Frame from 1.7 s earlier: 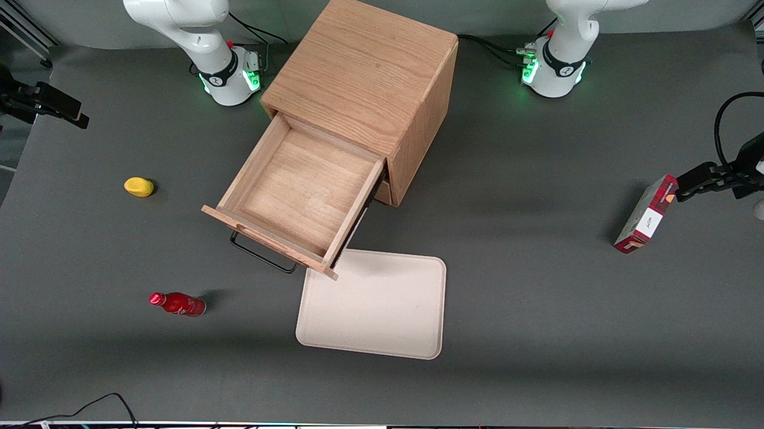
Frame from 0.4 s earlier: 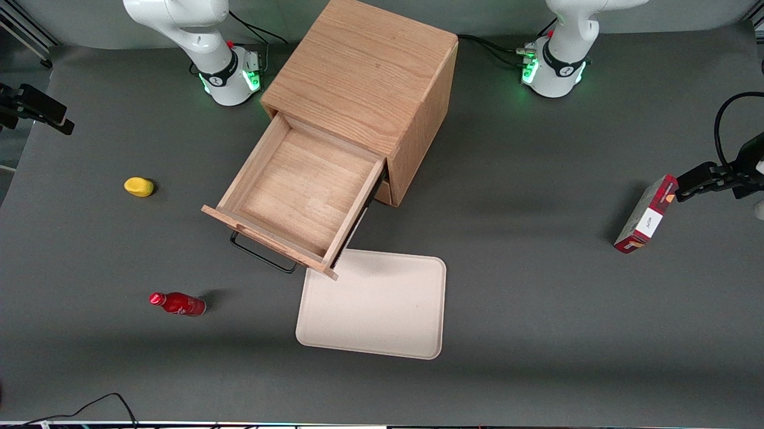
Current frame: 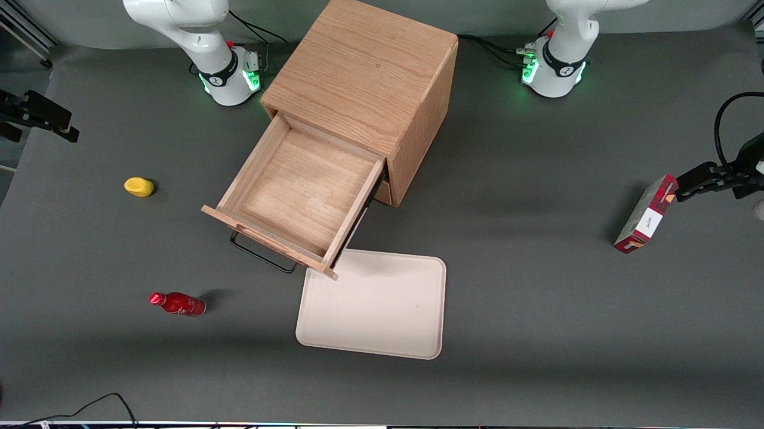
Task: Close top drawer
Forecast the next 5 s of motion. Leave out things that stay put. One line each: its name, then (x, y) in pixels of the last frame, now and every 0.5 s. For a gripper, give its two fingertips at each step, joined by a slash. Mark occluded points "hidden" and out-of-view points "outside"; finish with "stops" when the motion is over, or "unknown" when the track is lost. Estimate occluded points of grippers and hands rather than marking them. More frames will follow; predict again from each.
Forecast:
gripper: (24, 140)/(77, 139) (76, 199)/(129, 187) (110, 226)/(154, 190) (162, 233)/(189, 194) (184, 246)/(205, 209) (192, 261)/(215, 225) (214, 267)/(234, 235) (221, 271)/(243, 241) (227, 276)/(250, 248) (236, 275)/(258, 247) (245, 273)/(267, 246)

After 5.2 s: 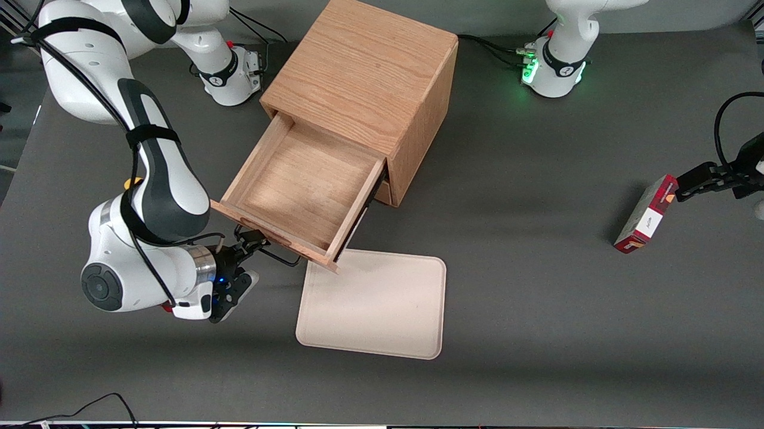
wooden top drawer: (304, 189) (311, 178) (320, 165) (330, 149) (340, 134) (349, 121) (355, 112) stops
gripper: (245, 270)/(267, 243) (254, 255)/(276, 229) (263, 238)/(285, 213) (273, 220)/(295, 194) (286, 202)/(308, 176) (297, 186)/(319, 161) (304, 176)/(327, 152) (303, 172)/(327, 148) (300, 163)/(323, 135) (242, 129)/(277, 98) (96, 56)/(151, 53)

